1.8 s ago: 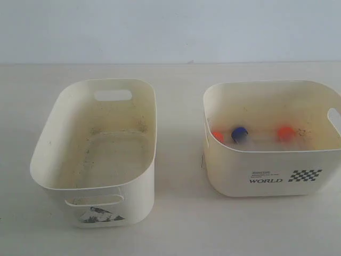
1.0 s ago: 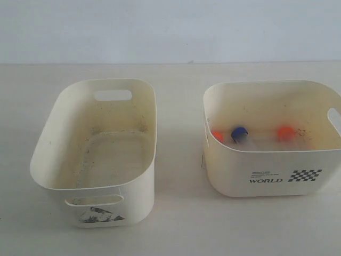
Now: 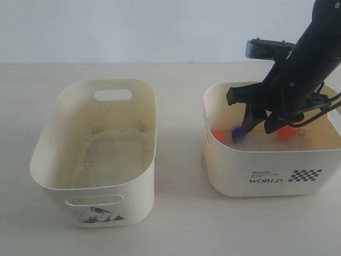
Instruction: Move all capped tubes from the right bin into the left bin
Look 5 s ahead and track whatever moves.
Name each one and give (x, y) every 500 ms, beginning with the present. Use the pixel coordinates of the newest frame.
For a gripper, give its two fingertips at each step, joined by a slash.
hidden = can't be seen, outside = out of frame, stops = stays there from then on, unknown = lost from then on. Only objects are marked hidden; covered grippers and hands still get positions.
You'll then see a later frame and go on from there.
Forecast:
blue-capped clear tube: (247, 148) (247, 147) (247, 147) hidden (251, 148) (250, 148) hidden hidden (253, 148) (255, 133) (258, 107)
robot's right gripper: (243, 128)/(266, 129) (231, 131)/(265, 134) (231, 139)/(260, 140) (240, 139)/(253, 139) (249, 132)/(249, 132) (257, 111)/(257, 111) (248, 134)/(271, 134) (240, 160)/(269, 160) (242, 171)/(268, 170) (248, 161)/(264, 161) (249, 125)/(266, 125)

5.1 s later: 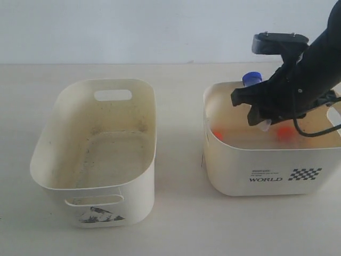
blue-capped clear tube: (258, 102) (222, 46) (126, 70) (108, 148) (99, 168) (85, 171) stops
robot's right gripper: (250, 119)/(267, 119) (222, 64)/(241, 66) (94, 98)/(117, 97) (78, 128)/(125, 123) (176, 60)/(204, 65) (222, 113)/(247, 117) (209, 140)/(231, 146) (213, 145)/(234, 152) (207, 148)/(236, 156) (204, 156)/(233, 163) (204, 164)/(234, 173)

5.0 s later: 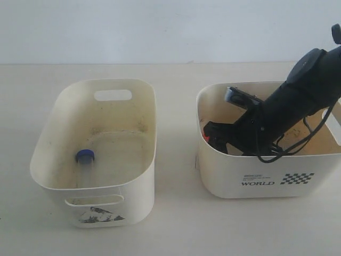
orange-capped clear tube: (214, 152) (215, 153) (215, 153) (215, 152) (215, 152) (215, 152) hidden hidden (209, 153) (212, 144) (214, 133)
orange-capped clear tube: hidden hidden hidden (261, 147) (261, 147) (261, 147) hidden hidden hidden hidden (244, 148)
robot's right gripper: (204, 164)/(234, 173) (210, 167)/(224, 172) (211, 167)/(220, 170) (218, 155)/(219, 155) (219, 130)/(219, 130) (214, 130)/(226, 133) (203, 146)/(239, 155) (199, 154)/(233, 161) (203, 158)/(217, 162) (204, 154)/(218, 157) (206, 129)/(220, 132)

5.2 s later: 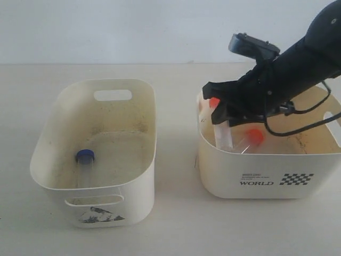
orange-capped clear tube: (221, 125) (167, 96) (132, 92) (138, 138) (142, 149) stops
orange-capped clear tube: (244, 148) (244, 148) (244, 148) (244, 148) (244, 148) (244, 148) (244, 148) hidden (223, 146) (220, 147) (220, 147)
blue-capped clear tube: hidden hidden hidden hidden hidden hidden hidden hidden hidden (266, 136) (263, 98)
robot's right gripper: (213, 118)/(227, 121) (190, 50)/(206, 57) (113, 85)/(135, 89) (131, 75)/(161, 78) (239, 110)/(269, 102) (253, 140)/(281, 131) (260, 159)/(300, 151) (241, 165)/(278, 160) (249, 166)/(265, 164) (249, 143)/(266, 140) (254, 101)/(273, 99)

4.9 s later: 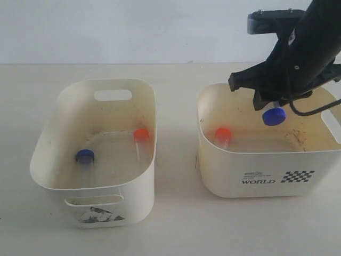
orange-capped clear tube: (220, 147) (220, 147) (220, 147) (220, 147) (220, 147) (221, 147) (222, 147) hidden hidden (237, 124) (226, 56)
blue-capped clear tube: (272, 102) (197, 79) (119, 115) (116, 165) (103, 165) (100, 165) stops
robot's right gripper: (255, 105)/(274, 103) (171, 63)/(188, 69) (89, 102)/(132, 107) (122, 75)/(152, 81) (223, 97)/(251, 97) (215, 136)/(251, 136) (212, 151)/(247, 151) (213, 155)/(247, 156) (223, 159)/(239, 159) (225, 126)/(241, 127) (211, 56)/(229, 62)

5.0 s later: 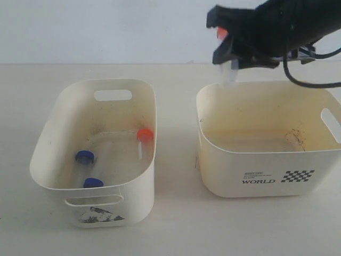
orange-capped clear tube: (226, 56) (157, 57) (103, 61) (105, 75) (117, 173) (119, 174) (122, 175) stops
robot's right gripper: (211, 56)/(229, 62) (102, 49)/(124, 57) (83, 64)/(107, 69) (88, 78)/(110, 82) (66, 77)/(127, 85) (65, 82)/(123, 89) (89, 101)/(91, 101) (89, 100)/(91, 100) (91, 106)/(93, 105) (130, 81)/(132, 81) (248, 119)/(249, 119)

